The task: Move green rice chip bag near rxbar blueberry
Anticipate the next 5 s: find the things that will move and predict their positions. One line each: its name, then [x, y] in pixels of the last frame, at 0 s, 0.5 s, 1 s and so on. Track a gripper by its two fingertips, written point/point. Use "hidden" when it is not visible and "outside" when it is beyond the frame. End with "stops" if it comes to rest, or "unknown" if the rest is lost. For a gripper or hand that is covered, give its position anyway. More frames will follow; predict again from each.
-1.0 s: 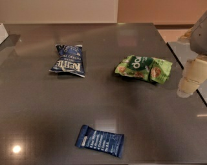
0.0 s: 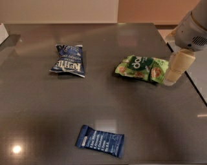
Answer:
green rice chip bag: [144, 69] [144, 69] [144, 69] [144, 69] [144, 69] [144, 70] [141, 72] [138, 76] [133, 84] [129, 95] [126, 103]
robot gripper: [168, 84]/[165, 39] [157, 82]/[155, 42] [151, 83]/[149, 46] [150, 85]/[147, 50] [148, 82]/[145, 55] [146, 77]/[144, 59] [144, 75]/[141, 60] [141, 78]/[137, 62] [138, 87]/[130, 69] [135, 98]/[125, 80] [134, 105]/[122, 87]

